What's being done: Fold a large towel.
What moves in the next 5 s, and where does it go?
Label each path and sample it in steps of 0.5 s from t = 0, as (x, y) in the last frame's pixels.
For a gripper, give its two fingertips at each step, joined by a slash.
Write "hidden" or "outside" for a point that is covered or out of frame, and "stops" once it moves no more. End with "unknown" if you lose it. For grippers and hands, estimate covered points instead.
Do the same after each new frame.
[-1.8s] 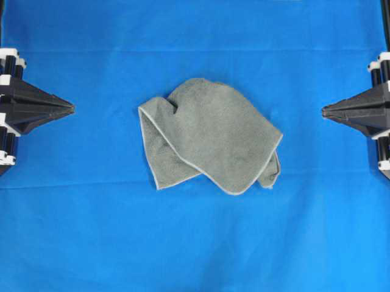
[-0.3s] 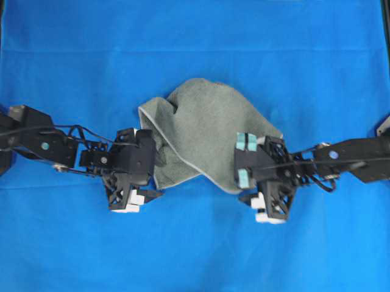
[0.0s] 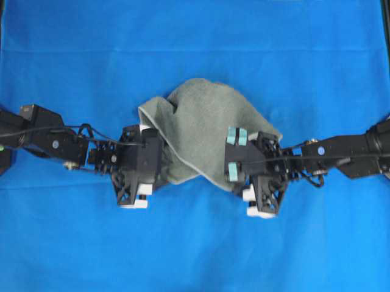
grey towel: (208, 136) (205, 133) (208, 127) (203, 138) (197, 150) (209, 158) (204, 122) (199, 119) (196, 121) (196, 126) (196, 126)
robot's left gripper: (167, 166)/(165, 188) (151, 168)/(150, 174) (104, 77)/(104, 85) outside outside outside (52, 16)/(54, 24) (68, 21)/(70, 27) (83, 132)/(83, 138) (95, 173)/(95, 178) (102, 175)/(101, 184)
robot's right gripper: (231, 197)/(233, 166) (235, 177)/(235, 164) (300, 82)/(301, 64) outside outside outside outside outside (315, 101)/(321, 91) (308, 145)/(312, 135) (303, 156)/(309, 140)

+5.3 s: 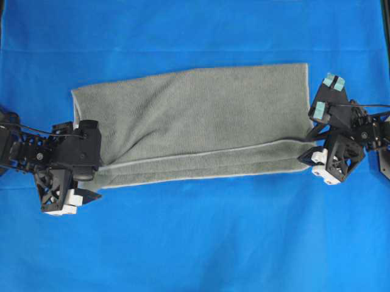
grey towel: (196, 126) (196, 127) (196, 127) (196, 127) (196, 120) (197, 88) (215, 76) (205, 96) (216, 116) (266, 135) (250, 140)
robot's left gripper: (107, 161)/(103, 199) (105, 114)/(106, 150) (96, 80)/(104, 111) (92, 75)/(100, 102) (90, 86)/(91, 90) (87, 66)/(89, 71) (89, 118)/(88, 125) (137, 210)/(134, 217) (192, 241)/(190, 249) (276, 276)/(274, 284) (193, 255)/(193, 261)
robot's right gripper: (296, 163)/(307, 133) (303, 107)/(320, 74) (282, 80)/(301, 52) (274, 76)/(290, 48) (285, 63)/(291, 53) (299, 32)/(306, 21) (327, 6)/outside outside outside outside outside

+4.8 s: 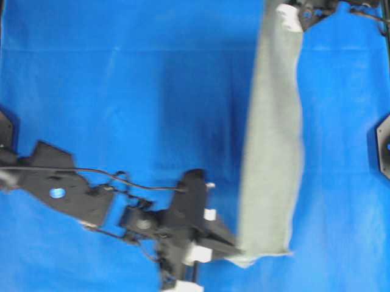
grey towel: (273, 137) (220, 143) (215, 142) (209, 141) (208, 142) (208, 142) (209, 139) (212, 123) (214, 112) (211, 142) (209, 166)
robot's left gripper: (235, 263)/(235, 270) (159, 254)/(158, 260) (158, 240)/(157, 252) (162, 225)/(154, 265) (135, 146)/(127, 189) (140, 19)/(156, 47) (162, 16)/(179, 36) (165, 27)/(169, 31) outside (149, 86)/(150, 93) (136, 188)/(135, 194)
robot's right gripper: outside (194, 6)/outside (190, 10)/outside (191, 13)/outside (243, 30)/outside (255, 40)/(272, 8) (230, 52)/(244, 25) (234, 40)/(239, 31) outside (246, 84)/(250, 72) (248, 173)/(251, 160)

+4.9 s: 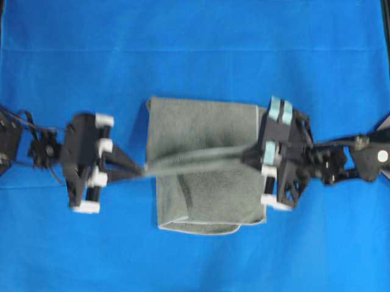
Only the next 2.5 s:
robot's left gripper: (136, 174)/(135, 181) (138, 208)/(136, 214) (135, 208)/(125, 242) (123, 201)/(107, 240) (65, 138)/(51, 180) (49, 110)/(46, 146)
robot's right gripper: (247, 162)/(250, 150) (242, 194)/(245, 182) (239, 235)/(242, 197) (239, 211)/(245, 165) (309, 132)/(323, 83) (336, 116)/(351, 80)

